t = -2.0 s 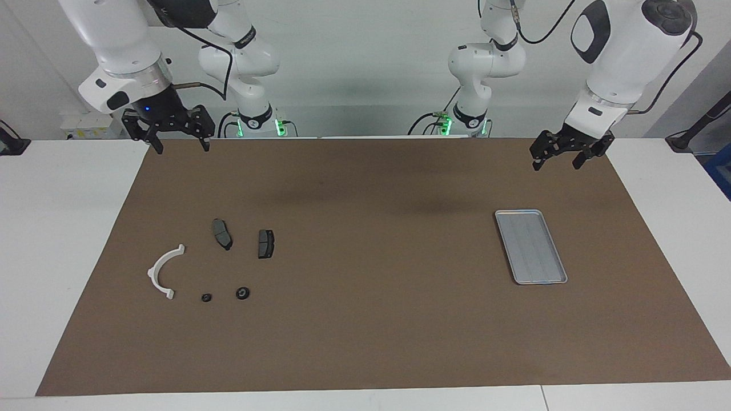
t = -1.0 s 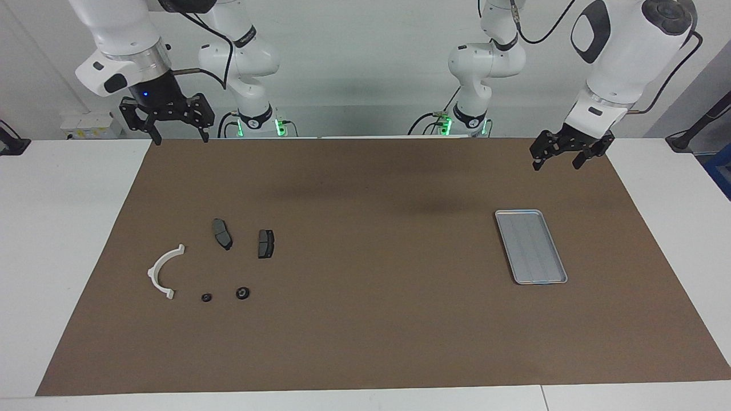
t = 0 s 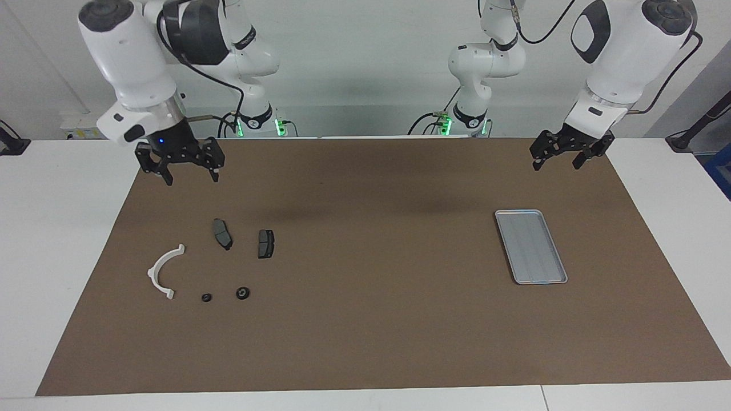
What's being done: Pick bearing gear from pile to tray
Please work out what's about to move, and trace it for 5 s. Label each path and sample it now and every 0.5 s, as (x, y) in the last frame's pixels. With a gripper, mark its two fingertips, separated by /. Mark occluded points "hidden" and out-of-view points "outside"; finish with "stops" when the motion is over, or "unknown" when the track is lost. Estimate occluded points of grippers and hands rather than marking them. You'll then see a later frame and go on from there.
larger black bearing gear: (242, 293) (242, 293) (242, 293) (242, 293) (242, 293) (242, 293) (242, 293) (242, 293) (248, 277) (297, 232) (384, 205)
robot's right gripper: (172, 184)/(214, 180) (197, 241)/(235, 238) (212, 277)/(246, 275) (226, 288)/(260, 287) (225, 295)/(259, 294) (224, 295)/(258, 295) (226, 296)/(257, 296) (236, 296)/(249, 296) (233, 288)/(246, 288) (290, 226)/(303, 228) (378, 196)/(390, 201)

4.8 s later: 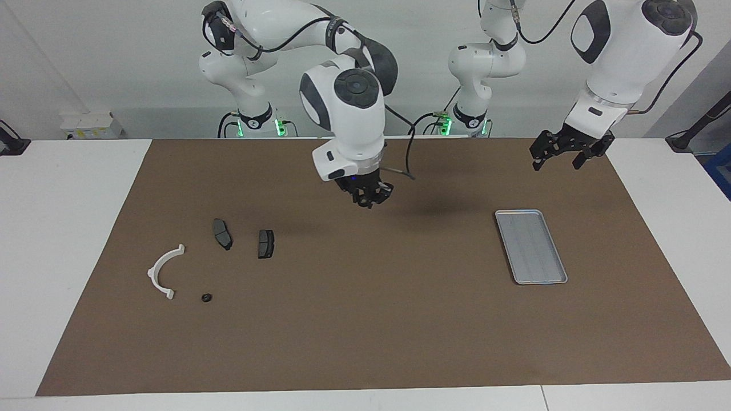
larger black bearing gear: (368, 204) (413, 206) (420, 228) (414, 231) stops
robot's left gripper: (538, 168)/(575, 165) (538, 168)/(575, 165) (538, 168)/(575, 165) (538, 168)/(575, 165) (538, 168)/(575, 165) (538, 168)/(575, 165) (538, 168)/(575, 165) (509, 175)/(542, 168) (432, 215)/(459, 204) (394, 233)/(418, 220) (396, 238)/(419, 225)
robot's right gripper: (355, 201)/(368, 206) (402, 202)/(413, 208) (411, 226)/(421, 231) (408, 234)/(418, 239) (392, 227)/(412, 238) (311, 226)/(348, 234) (201, 272)/(241, 266) (178, 290)/(215, 282) (184, 298)/(219, 291) (187, 299)/(222, 292) (190, 297)/(222, 293)

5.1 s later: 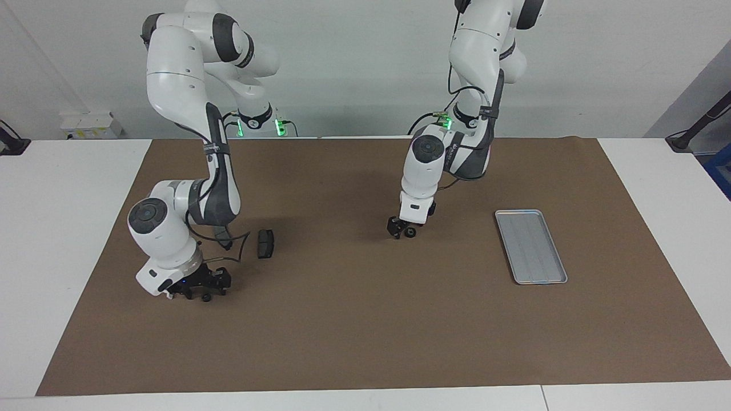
larger black bearing gear: (410, 233) (410, 233) (411, 233) (435, 234) (508, 229) (527, 226) (523, 226) stops
smaller black bearing gear: (207, 298) (207, 298) (207, 298) (207, 298) (211, 290) (250, 258) (333, 230) (394, 222) (410, 235) (409, 243) (403, 243)
robot's left gripper: (397, 238)/(419, 226) (405, 241)/(422, 231) (410, 240)/(418, 235) (429, 240)/(437, 235) (517, 235)/(527, 232) (524, 231)/(534, 230) (519, 231)/(530, 230) (516, 232)/(533, 230) (509, 234)/(538, 232) stops
robot's right gripper: (190, 297)/(222, 293) (195, 298)/(218, 295) (199, 298)/(214, 296) (200, 298)/(209, 297) (200, 295)/(209, 294) (248, 248)/(257, 250) (341, 219)/(349, 223) (395, 217)/(402, 221) (408, 234)/(415, 238) (407, 242)/(413, 246) (389, 239)/(403, 249)

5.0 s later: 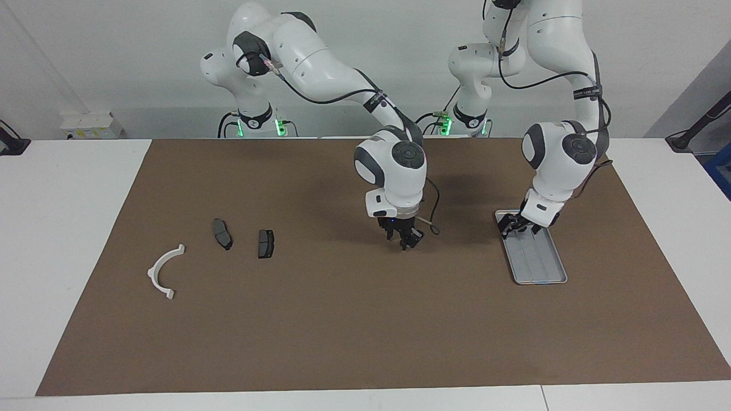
smaller black bearing gear: (403, 243) (403, 243) (403, 243) (403, 243) (402, 243) (417, 243) (483, 242) (528, 246) (530, 253) stops
robot's left gripper: (506, 238)/(534, 232) (452, 240)/(477, 228) (392, 246)/(413, 235) (395, 250)/(412, 241) (396, 250)/(411, 242) (407, 247)/(413, 243) (493, 246)/(500, 243) (536, 249)/(543, 247) (530, 257)/(537, 256) (524, 255)/(541, 253) (541, 207)/(574, 202)
robot's right gripper: (391, 240)/(404, 249) (328, 235)/(360, 249) (218, 248)/(259, 245) (173, 246)/(217, 240) (154, 211)/(201, 207) (152, 172)/(199, 169) (158, 150)/(203, 147) stops

